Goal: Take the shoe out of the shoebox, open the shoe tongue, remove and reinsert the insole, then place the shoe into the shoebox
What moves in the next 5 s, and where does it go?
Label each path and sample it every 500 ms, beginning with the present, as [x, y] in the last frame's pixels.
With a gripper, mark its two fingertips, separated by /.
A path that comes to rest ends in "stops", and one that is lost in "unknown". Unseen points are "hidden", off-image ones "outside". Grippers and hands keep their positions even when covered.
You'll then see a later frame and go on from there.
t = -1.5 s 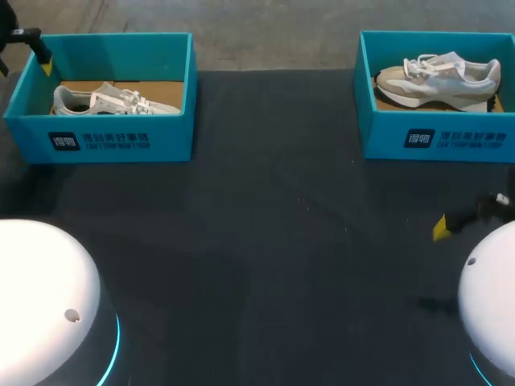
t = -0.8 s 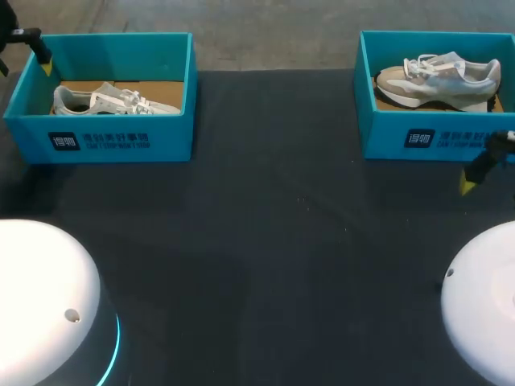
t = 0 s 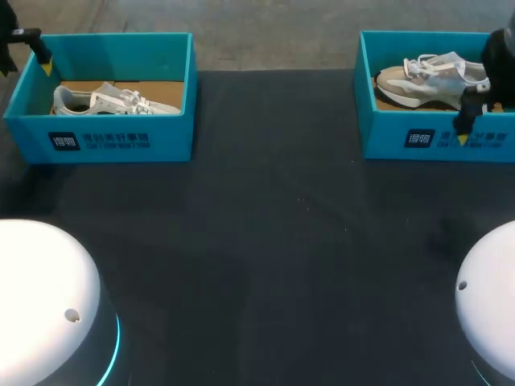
robot's right gripper: [464, 139]/outside [465, 103]/[512, 97] [486, 74]/outside [488, 59]/outside [479, 58]/[513, 50] [476, 58]/[511, 51] [479, 66]/[510, 59] [486, 69]/[507, 66] [486, 72]/[503, 69] [485, 76]/[502, 73] [484, 81]/[504, 78]

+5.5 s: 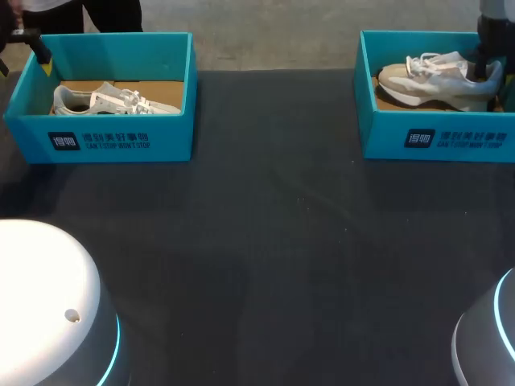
white and beige sneaker: [442, 83] [441, 83] [441, 83] [441, 83] [439, 83] [435, 83] [435, 81] [438, 71] [444, 51] [450, 31] [452, 20]
robot's right gripper: [484, 86]/[503, 83] [484, 89]/[502, 86] [481, 93]/[502, 90] [478, 93]/[503, 91] [482, 94]/[499, 93] [486, 93]/[493, 93] [486, 87]/[493, 86] [494, 75]/[500, 74] [507, 45]/[513, 43] outside outside

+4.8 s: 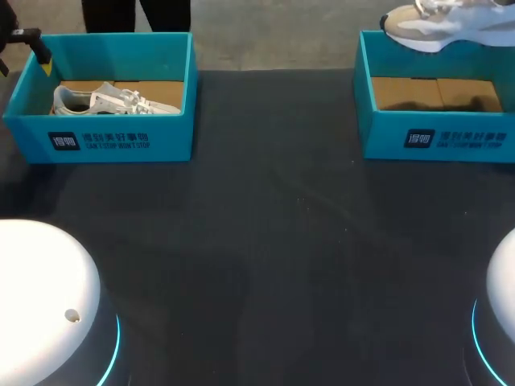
white and beige sneaker: [453, 18] [446, 27] [426, 59] [410, 101] [373, 146] [344, 175] [317, 191] [309, 213] [302, 228] [296, 238] [292, 246]
robot's right gripper: outside outside [502, 57]/[511, 55] [493, 106]/[503, 105] [459, 150]/[469, 149] [426, 177]/[435, 176] [395, 193]/[404, 192] [384, 212]/[393, 211] [377, 225]/[385, 224] [369, 235]/[377, 233] [363, 244]/[371, 243]

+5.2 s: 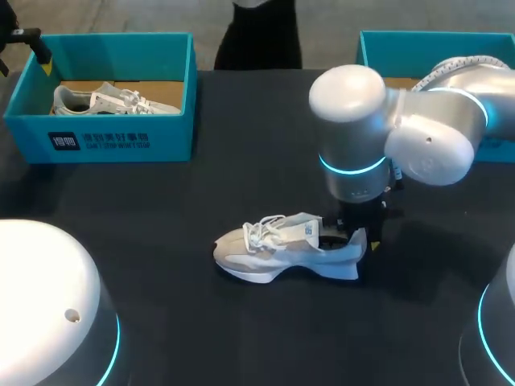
robot's right gripper: [362, 247]/[369, 246] [357, 249]/[374, 248] [351, 232]/[397, 230] [362, 212]/[412, 211] [373, 204]/[422, 199] [378, 210]/[417, 193] [400, 218]/[420, 194] [405, 222]/[424, 196] [395, 224]/[412, 189] [408, 231]/[415, 193] [417, 239]/[421, 198]

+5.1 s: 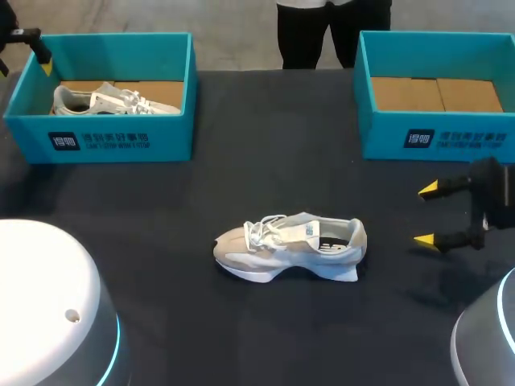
robot's right gripper: [417, 239]/[421, 199] [428, 252]/[430, 212] [430, 257]/[431, 218] [432, 261]/[431, 224] [432, 260]/[431, 224] [423, 263]/[423, 227] [398, 265]/[400, 229] [373, 268]/[375, 233] [352, 270]/[356, 236] [341, 273]/[346, 238] [335, 272]/[340, 238]

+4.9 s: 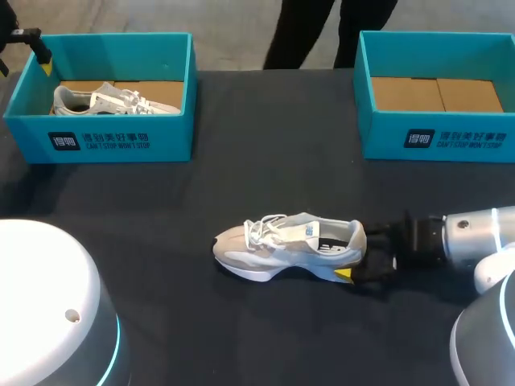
robot's left gripper: [46, 71]/[7, 73] [46, 71]/[7, 73] [46, 71]/[7, 73] [46, 71]/[7, 73] [46, 71]/[7, 73] [46, 71]/[7, 73] [47, 71]/[8, 73] [71, 68]/[30, 76] [102, 71]/[63, 93] [112, 77]/[84, 105] [118, 93]/[100, 122]

